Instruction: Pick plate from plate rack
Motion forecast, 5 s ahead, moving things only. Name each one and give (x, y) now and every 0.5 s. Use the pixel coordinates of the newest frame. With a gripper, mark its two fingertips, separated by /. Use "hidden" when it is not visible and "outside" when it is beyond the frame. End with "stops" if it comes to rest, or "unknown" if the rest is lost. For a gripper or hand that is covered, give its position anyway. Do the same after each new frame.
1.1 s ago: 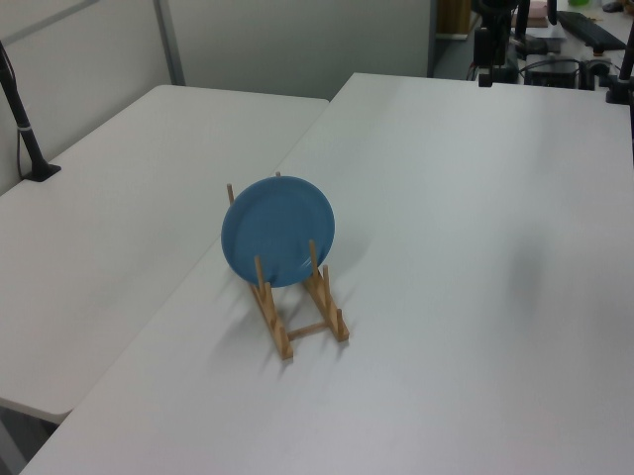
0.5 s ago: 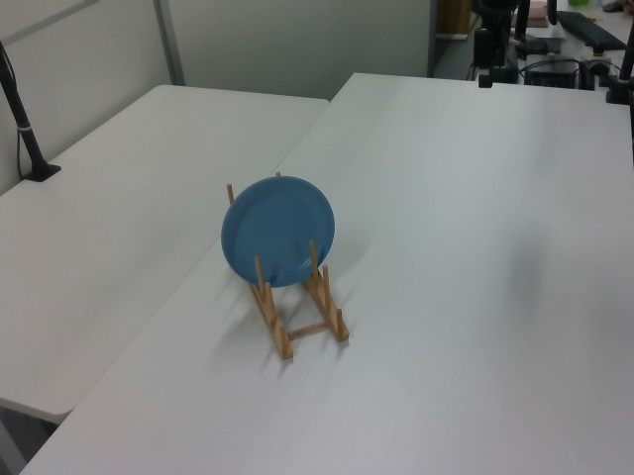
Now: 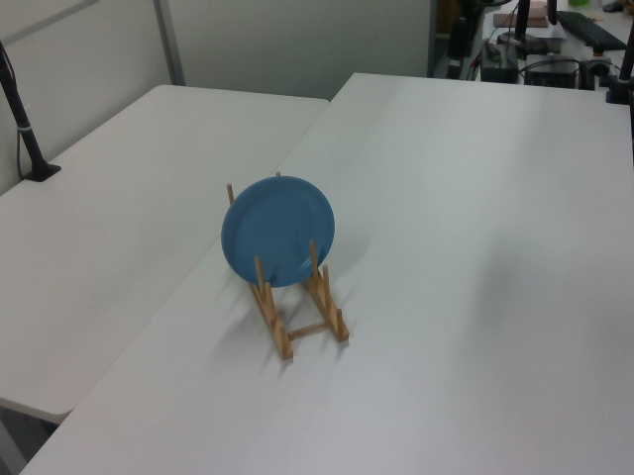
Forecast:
blue plate: (277, 232) (277, 232) (277, 232) (277, 232) (277, 232) (277, 232) (277, 232) (279, 227) (276, 211) (277, 158) (306, 142)
gripper: (466, 58)/(455, 79) (398, 85)/(383, 118) (353, 141)/(330, 175) (334, 176)/(316, 202) (329, 181)/(316, 200) (320, 190)/(319, 192) (322, 178)/(312, 192) (318, 183)/(316, 186) (317, 172)/(315, 174) (321, 118)/(319, 119) (341, 102)/(339, 103)

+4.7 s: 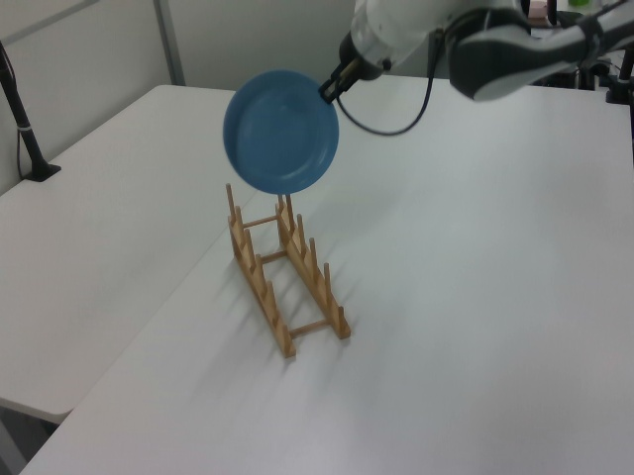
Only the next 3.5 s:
blue plate: (280, 132) (319, 148) (430, 167) (489, 210) (490, 247) (481, 257) stops
gripper: (328, 97)/(326, 98) (353, 111)/(351, 112) (434, 125)/(434, 126) (474, 173)/(475, 174) (459, 222)/(460, 222) (444, 207)/(453, 220) (455, 105)/(446, 129) unknown

